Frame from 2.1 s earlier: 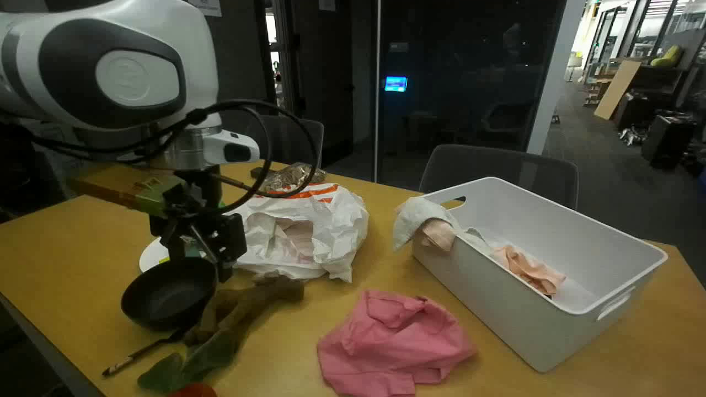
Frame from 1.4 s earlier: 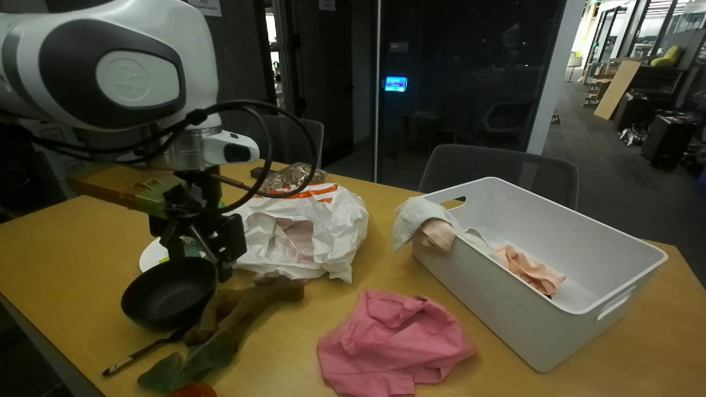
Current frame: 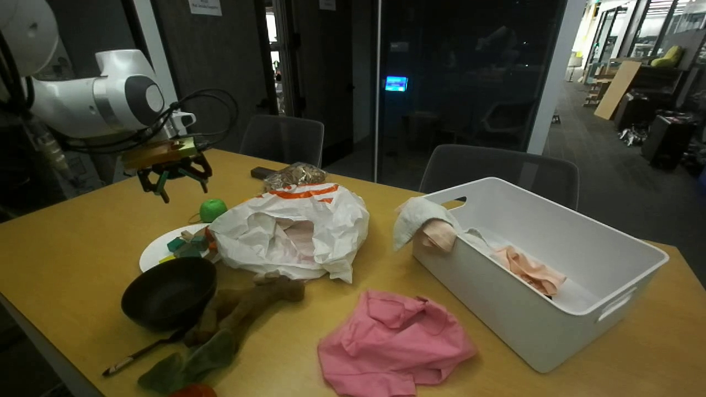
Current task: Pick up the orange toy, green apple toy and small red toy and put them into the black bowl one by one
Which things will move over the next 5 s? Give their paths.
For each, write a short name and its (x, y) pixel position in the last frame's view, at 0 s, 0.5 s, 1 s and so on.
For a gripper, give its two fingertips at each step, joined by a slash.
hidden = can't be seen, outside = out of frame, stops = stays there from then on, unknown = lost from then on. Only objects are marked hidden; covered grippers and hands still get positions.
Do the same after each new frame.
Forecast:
green apple toy: (213, 211) (213, 211) (214, 210) (220, 206) (223, 204) (222, 204) (223, 202) (225, 190) (222, 167) (203, 187) (183, 227)
gripper: (206, 192)/(170, 201) (209, 192)/(177, 200) (211, 202)/(181, 213) (219, 195)/(194, 211) (215, 178)/(191, 194) (228, 188)/(206, 205) (232, 196)/(213, 212) (237, 181)/(218, 197) (241, 160)/(212, 171) (222, 187)/(183, 186) (209, 232)/(168, 229)

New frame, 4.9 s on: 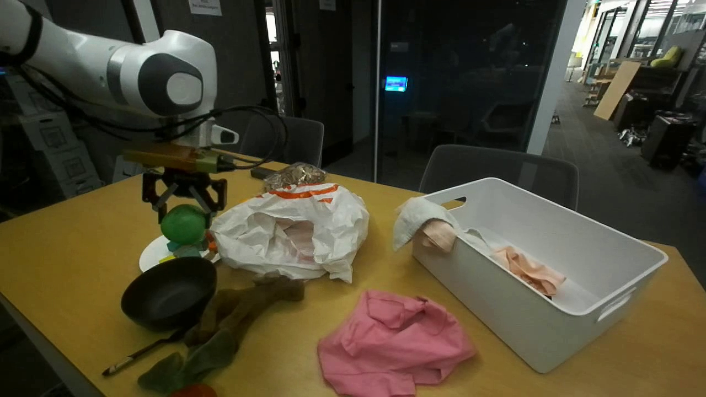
green apple toy: (184, 224) (178, 249) (172, 273) (169, 300) (154, 298) (162, 301) (183, 292) stops
gripper: (208, 228)/(167, 224) (211, 257)/(170, 256) (199, 274)/(155, 276) (192, 282)/(141, 285) (196, 266)/(146, 270) (209, 207)/(166, 216) (212, 195)/(176, 207) (230, 189)/(200, 201) (255, 196)/(228, 209) (264, 200)/(238, 213) (262, 203)/(241, 214)

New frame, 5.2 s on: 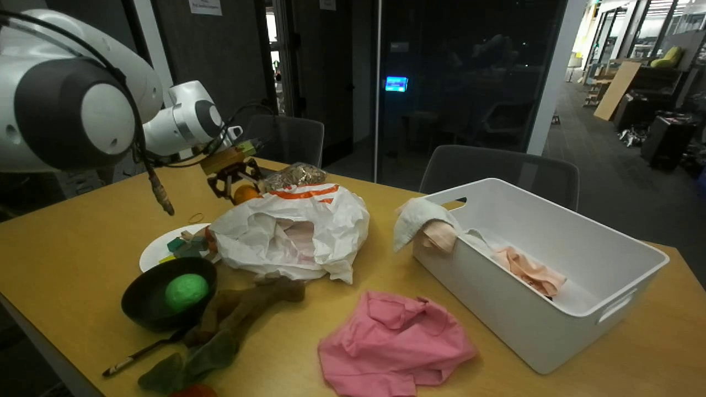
orange fruit toy: (246, 197) (223, 173) (196, 196) (180, 260) (176, 268) (173, 271) (164, 285) (153, 302) stops
gripper: (259, 193)/(237, 204) (241, 170)/(211, 175) (216, 199)/(180, 196) (202, 260)/(162, 261) (198, 274)/(156, 282) (195, 266)/(153, 276) (196, 268)/(146, 280) (197, 264)/(147, 276) (205, 229)/(158, 239) (197, 222)/(157, 223) (185, 216)/(149, 216)

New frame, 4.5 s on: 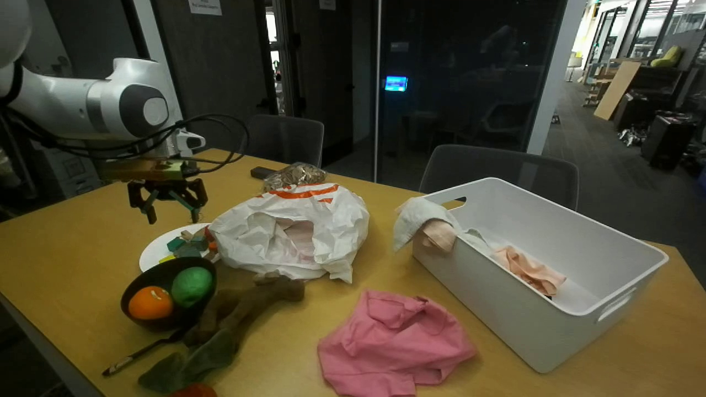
small red toy: (212, 235) (212, 235) (212, 234) (212, 233) (210, 228) (205, 220) (199, 220) (191, 234) (181, 252) (172, 283) (171, 310)
gripper: (196, 221)/(156, 223) (186, 217)/(150, 216) (219, 223)/(187, 224) (235, 226)/(205, 228) (229, 230)/(209, 231) (225, 228)/(210, 229) (203, 208)/(186, 207) (202, 215)/(184, 209) (196, 257)/(173, 256) (191, 268)/(163, 270) (205, 253)/(157, 253)

